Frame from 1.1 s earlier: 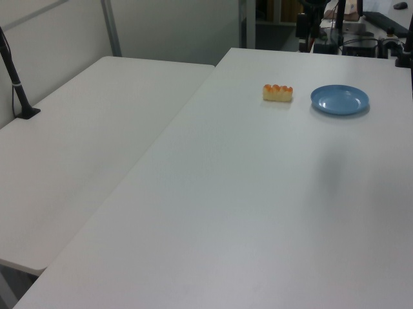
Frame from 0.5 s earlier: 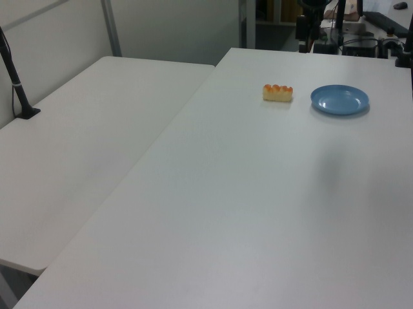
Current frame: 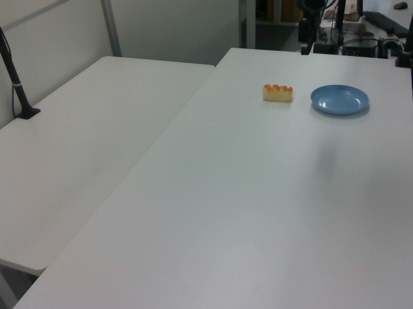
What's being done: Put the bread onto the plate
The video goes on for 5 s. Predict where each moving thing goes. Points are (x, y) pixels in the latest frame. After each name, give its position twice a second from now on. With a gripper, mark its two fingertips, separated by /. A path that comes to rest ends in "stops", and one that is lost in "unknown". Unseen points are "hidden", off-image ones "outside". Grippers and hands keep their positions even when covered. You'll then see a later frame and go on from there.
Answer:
bread loaf: (277, 93) (277, 93) (277, 93) (277, 93) (277, 93) (277, 93) (282, 88) (310, 69) (331, 80) (336, 92) (336, 96)
gripper: (313, 42)/(306, 55) (303, 47)/(296, 59) (299, 67)/(291, 79) (294, 79)/(286, 91) (289, 83)/(281, 95) (278, 87)/(270, 97) (276, 85)/(272, 91) (305, 68)/(304, 74) (326, 78)/(326, 84) (331, 90)/(331, 96) (332, 93)/(331, 100)

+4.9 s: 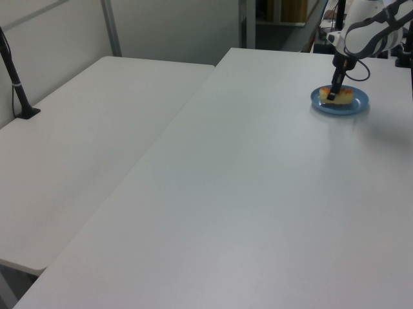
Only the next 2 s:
gripper: (332, 93)/(331, 99) (335, 90)/(332, 101) (323, 67)/(319, 77) (303, 51)/(296, 61) (310, 42)/(304, 55)

